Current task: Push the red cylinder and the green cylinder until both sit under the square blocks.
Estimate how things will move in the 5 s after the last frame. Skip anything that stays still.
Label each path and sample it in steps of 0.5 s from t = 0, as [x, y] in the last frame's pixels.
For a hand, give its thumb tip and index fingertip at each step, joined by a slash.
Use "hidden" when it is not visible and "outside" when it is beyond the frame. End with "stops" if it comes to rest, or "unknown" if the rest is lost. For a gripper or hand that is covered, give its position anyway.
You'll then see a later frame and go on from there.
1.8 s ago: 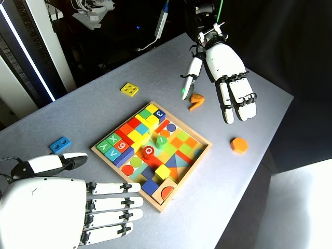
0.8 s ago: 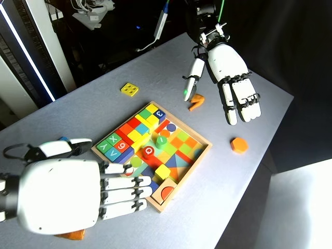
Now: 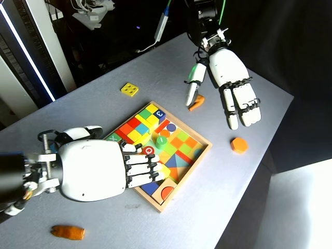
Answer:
red cylinder: [148, 153] hidden hidden hidden [148, 153] [148, 153] [147, 153] [143, 155] [140, 157] [135, 160] [131, 163]
left robot hand: [102, 130]/[142, 149] [107, 130]/[146, 148] [112, 129]/[149, 146] [116, 128]/[153, 144] [118, 132]/[154, 148] [118, 133]/[154, 150] [118, 134]/[154, 151] [116, 136]/[151, 153] [113, 137]/[148, 155] [107, 140]/[141, 158] [101, 142]/[136, 161]

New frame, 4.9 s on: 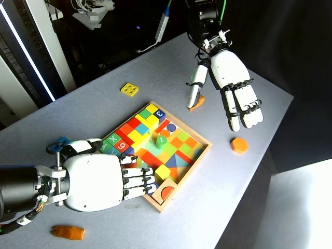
red cylinder: [131, 162] [129, 164] [128, 165] [127, 166] [126, 167] [126, 167] [126, 167] hidden hidden [126, 167] [126, 167]
left robot hand: [102, 142]/[136, 160] [99, 142]/[133, 162] [96, 143]/[130, 163] [94, 144]/[129, 164] [91, 144]/[127, 164] [90, 143]/[126, 163] [90, 142]/[125, 162] [94, 137]/[131, 157] [103, 125]/[140, 141] [116, 115]/[150, 128] [122, 117]/[156, 129]
right robot hand: [189, 107]/[236, 131] [190, 108]/[236, 131] [190, 108]/[236, 131] [190, 108]/[236, 131] [190, 108]/[236, 131] [190, 108]/[236, 131] [190, 108]/[236, 131] [190, 108]/[236, 131] [192, 108]/[238, 131] [190, 112]/[236, 136] [192, 115]/[234, 138]

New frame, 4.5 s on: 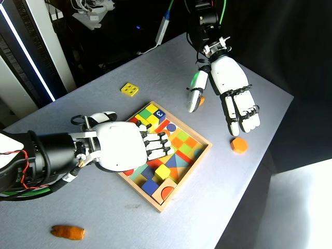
green cylinder: [161, 142] hidden hidden hidden hidden hidden hidden [151, 146] [148, 148] stops
left robot hand: [116, 115]/[150, 128] [122, 117]/[156, 129] [129, 118]/[162, 130] [135, 119]/[168, 131] [135, 122]/[167, 135] [134, 125]/[167, 138] [131, 126]/[163, 140] [126, 128]/[156, 144] [121, 129]/[151, 145] stops
right robot hand: [190, 112]/[236, 136] [192, 115]/[234, 138] [193, 117]/[232, 140] [195, 120]/[231, 142] [192, 120]/[230, 143] [188, 119]/[229, 144] [187, 119]/[230, 143] [188, 117]/[231, 141] stops

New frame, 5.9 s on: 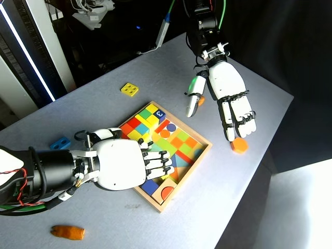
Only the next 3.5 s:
green cylinder: [146, 148] [143, 151] [139, 154] [137, 155] [135, 156] [133, 156] hidden hidden
left robot hand: [121, 132]/[152, 146] [118, 133]/[149, 148] [115, 136]/[145, 151] [111, 136]/[141, 153] [107, 136]/[137, 154] [106, 134]/[140, 154] [109, 129]/[152, 152] [112, 123]/[164, 151]
right robot hand: [188, 117]/[231, 141] [189, 116]/[232, 140] [191, 116]/[233, 139] [191, 116]/[233, 138] [192, 116]/[233, 138] [192, 113]/[235, 135] [193, 108]/[240, 128] [194, 102]/[244, 121]

